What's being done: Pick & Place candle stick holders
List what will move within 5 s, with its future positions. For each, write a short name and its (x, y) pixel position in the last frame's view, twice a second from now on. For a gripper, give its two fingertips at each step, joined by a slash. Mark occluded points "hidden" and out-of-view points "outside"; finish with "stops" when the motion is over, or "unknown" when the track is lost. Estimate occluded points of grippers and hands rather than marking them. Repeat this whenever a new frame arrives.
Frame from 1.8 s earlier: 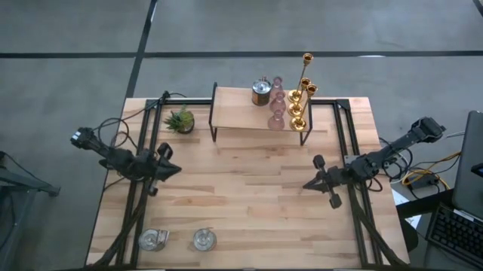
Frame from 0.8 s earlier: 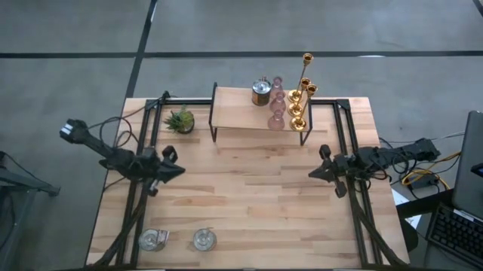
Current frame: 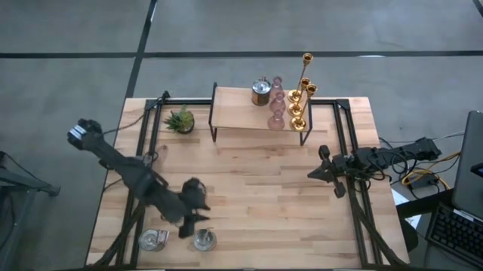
copper candle jar with silver lid: (204, 239) (204, 239) (206, 238) (209, 236) (211, 234) (214, 229) hidden hidden hidden (242, 178) (242, 180)
robot's left gripper: (210, 211)/(210, 219) (204, 235)/(205, 244) (204, 239)/(205, 247) (209, 232)/(210, 240) (211, 230)/(212, 235) (215, 228)/(215, 231) (224, 215)/(225, 218) (235, 191)/(236, 193) (246, 171)/(246, 173) (246, 178)/(246, 180) (244, 177)/(244, 179)

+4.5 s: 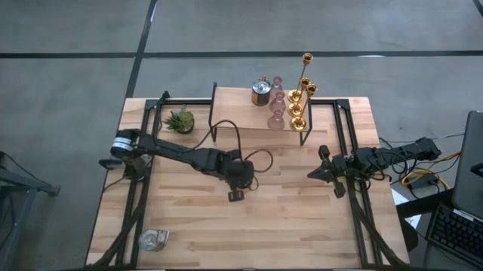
robot's left gripper: (246, 178)/(246, 180) (244, 177)/(244, 179) (243, 182)/(243, 186) (246, 176)/(247, 185) (244, 184)/(243, 194) (243, 184)/(242, 190) (242, 188)/(242, 188) (244, 189)/(244, 189) (244, 188)/(244, 188) (244, 187)/(244, 187) (246, 174)/(246, 174)

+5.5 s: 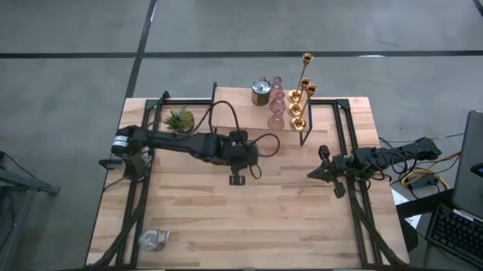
copper candle jar with silver lid: (248, 154) (254, 140) (252, 120) (252, 110) stops
robot's left gripper: (249, 158)/(249, 158) (253, 144)/(253, 144) (251, 123)/(251, 123) (254, 113)/(254, 113) (256, 114)/(256, 114) (259, 111)/(259, 112) (254, 110)/(255, 113) (257, 108)/(258, 112) (250, 102)/(252, 109) (236, 112)/(239, 118) (241, 110)/(244, 116)

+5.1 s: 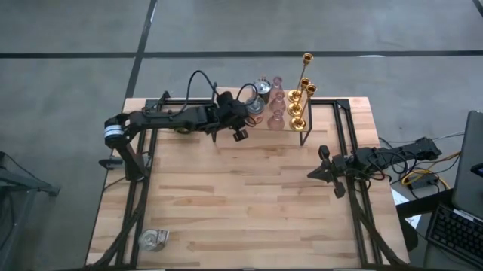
dark candle jar with silver lid and tag: (151, 240) (151, 240) (151, 240) (151, 240) hidden (151, 240) (151, 240) (153, 238) (153, 236) (159, 234) (170, 226)
robot's left gripper: (242, 109)/(245, 115) (249, 107)/(251, 113) (248, 110)/(251, 117) (228, 140)/(229, 147) (202, 197)/(203, 205) (161, 230)/(164, 238) (145, 242)/(149, 250) (145, 239)/(148, 246) (146, 240)/(148, 246) (151, 240)/(151, 242) (165, 230)/(166, 232)

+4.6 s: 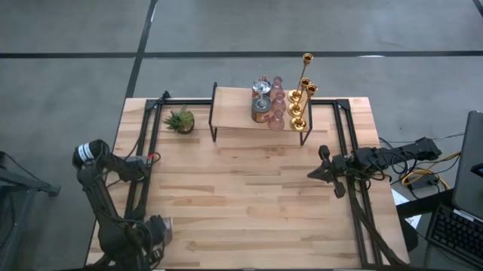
dark candle jar with silver lid and tag: (160, 233) (172, 224) (189, 207) (206, 192) (219, 177) (226, 168) (232, 146) (233, 121) (232, 105) (240, 102) (241, 102)
robot's left gripper: (154, 238)/(155, 240) (168, 228)/(169, 230) (186, 211)/(187, 213) (201, 192)/(202, 194) (218, 177)/(218, 179) (223, 165)/(224, 166) (231, 146)/(232, 148) (227, 109)/(228, 110) (231, 98)/(233, 99) (240, 94)/(241, 95) (240, 93)/(244, 96)

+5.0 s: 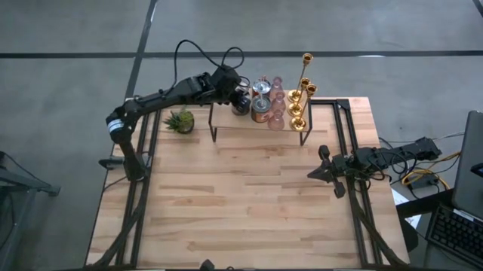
robot's left gripper: (240, 93)/(244, 96) (231, 88)/(236, 93) (237, 142)/(237, 142) (212, 160)/(212, 160) (195, 159)/(195, 160) stops
robot's right gripper: (308, 176)/(308, 176) (308, 176)/(308, 176) (308, 176)/(308, 176) (308, 176)/(308, 176) (309, 175)/(309, 175) (311, 172)/(311, 172) (308, 166)/(308, 166) (305, 169)/(305, 169) stops

